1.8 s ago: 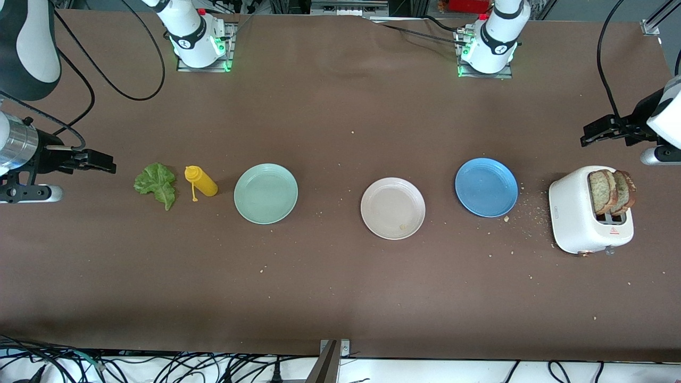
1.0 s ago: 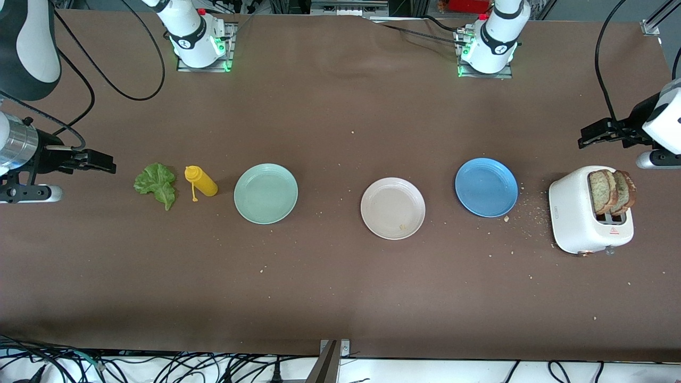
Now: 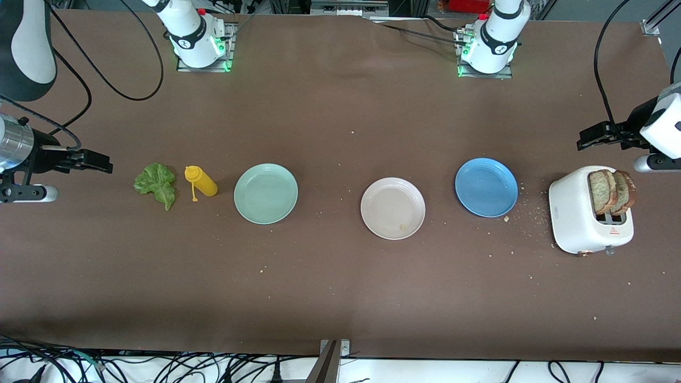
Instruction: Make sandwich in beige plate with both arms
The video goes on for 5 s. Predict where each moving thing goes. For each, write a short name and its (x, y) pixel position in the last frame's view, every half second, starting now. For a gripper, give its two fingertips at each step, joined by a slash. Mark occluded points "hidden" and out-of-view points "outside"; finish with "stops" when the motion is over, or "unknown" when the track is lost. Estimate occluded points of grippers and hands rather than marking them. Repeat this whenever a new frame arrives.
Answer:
robot's left gripper: (579, 146)/(619, 145) (580, 146)/(620, 146) (581, 146)/(622, 146) (580, 146)/(620, 146) (582, 147)/(624, 146) (578, 148)/(618, 148) (572, 153)/(611, 153) (569, 151)/(608, 152) (576, 154)/(612, 153) (591, 157)/(626, 153) (585, 164)/(620, 161)

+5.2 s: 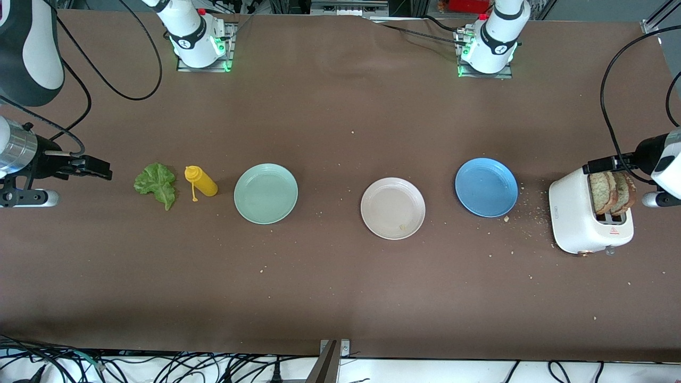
bread slice: (601, 193) (601, 193) (601, 193) (601, 193) (601, 193) (601, 193) (601, 193) (611, 189) (591, 184) (499, 185) (419, 198)
robot's left gripper: (584, 169)/(619, 165) (588, 181)/(624, 177) (589, 190)/(624, 186) (592, 195)/(627, 194) (590, 197)/(623, 196) (585, 195)/(616, 194) (593, 189)/(602, 190) (620, 182)/(623, 183) (609, 174)/(612, 175) (510, 182)/(511, 182) (425, 197)/(426, 197)

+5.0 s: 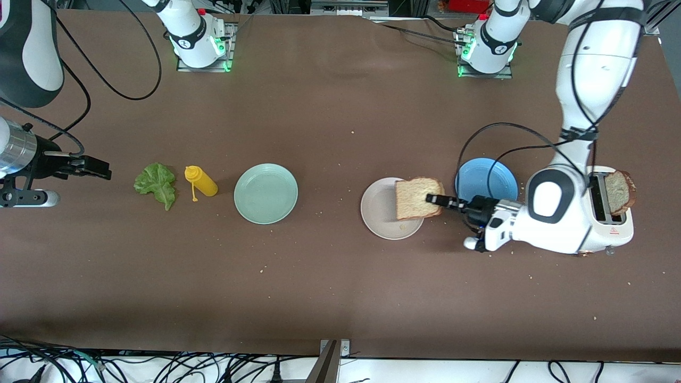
bread slice: (419, 198) (394, 201) (384, 200) (386, 201) (390, 203) stops
robot's left gripper: (425, 197)/(426, 197) (399, 201)/(401, 201) (387, 198)/(389, 199) (387, 199)/(392, 200) (395, 200)/(412, 203) (430, 215)/(455, 216) (513, 219)/(546, 215) (585, 219)/(619, 208) (592, 221)/(627, 209) stops
robot's right gripper: (68, 175)/(107, 176) (68, 175)/(107, 176) (68, 175)/(107, 176) (68, 175)/(107, 176) (68, 175)/(107, 176) (71, 176)/(110, 176) (97, 189)/(132, 178) (117, 200)/(143, 179) (131, 199)/(148, 172) (153, 200)/(162, 172) (171, 197)/(178, 169)

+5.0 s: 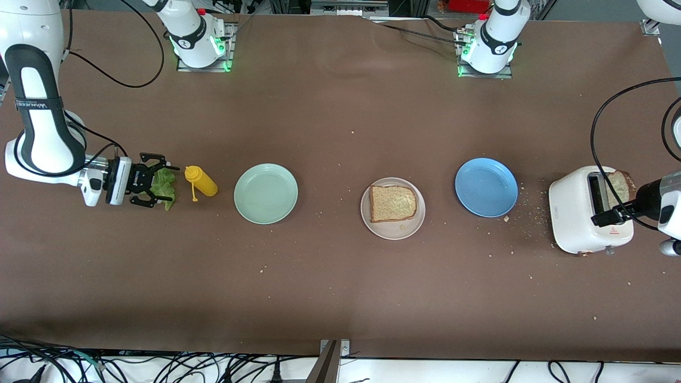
yellow mustard bottle: (201, 182) (201, 182) (201, 182) (201, 182) (200, 183) (203, 193) (207, 205) (230, 211) (262, 211) (288, 204) (316, 198)
robot's right gripper: (171, 197)/(178, 169) (187, 190)/(192, 163) (192, 191)/(197, 164) (195, 195)/(200, 168) (202, 194)/(206, 173) (203, 193)/(204, 188) (206, 205)/(206, 202) (222, 213)/(222, 210) (249, 211)/(250, 208) (276, 203)/(277, 200) (304, 199)/(304, 197)

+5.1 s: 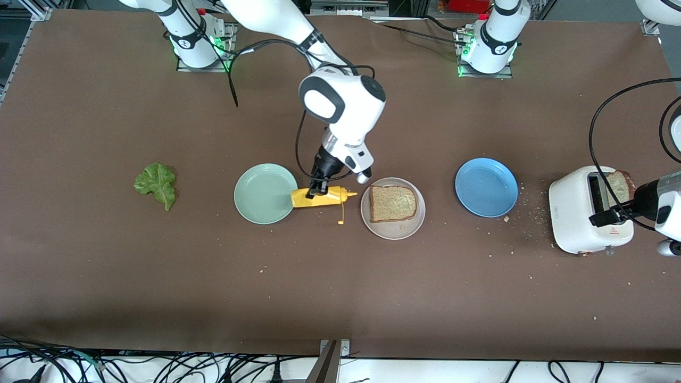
yellow mustard bottle: (320, 197) (334, 194) (334, 198) (314, 207) (268, 223) (228, 235) (205, 226) (202, 209) (201, 193) (200, 184) (199, 182)
robot's right gripper: (307, 197)/(307, 195) (324, 193)/(324, 191) (325, 195)/(325, 194) (304, 206)/(304, 204) (253, 222)/(255, 219) (212, 233)/(213, 229) (195, 226)/(195, 223) (198, 207)/(198, 204) (206, 192)/(206, 189) (200, 186)/(200, 183) (202, 184)/(203, 181)

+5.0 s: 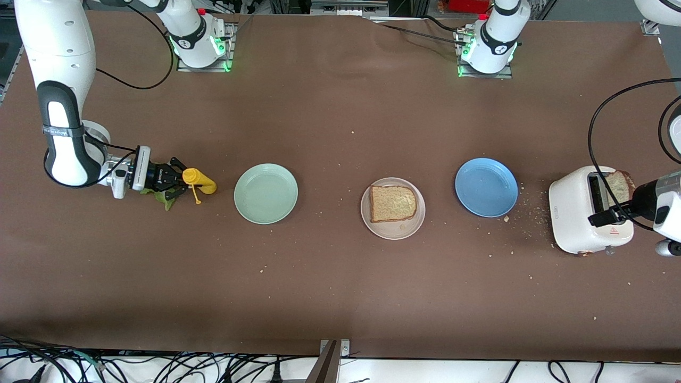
robot's right gripper: (202, 184)/(203, 181) (203, 185)/(204, 181) (201, 193)/(203, 175) (187, 194)/(191, 174) (157, 207)/(162, 179) (114, 213)/(121, 182) (68, 208)/(88, 181) (85, 201)/(113, 182) (124, 203)/(150, 188) (139, 193)/(164, 182) (148, 190)/(170, 180)

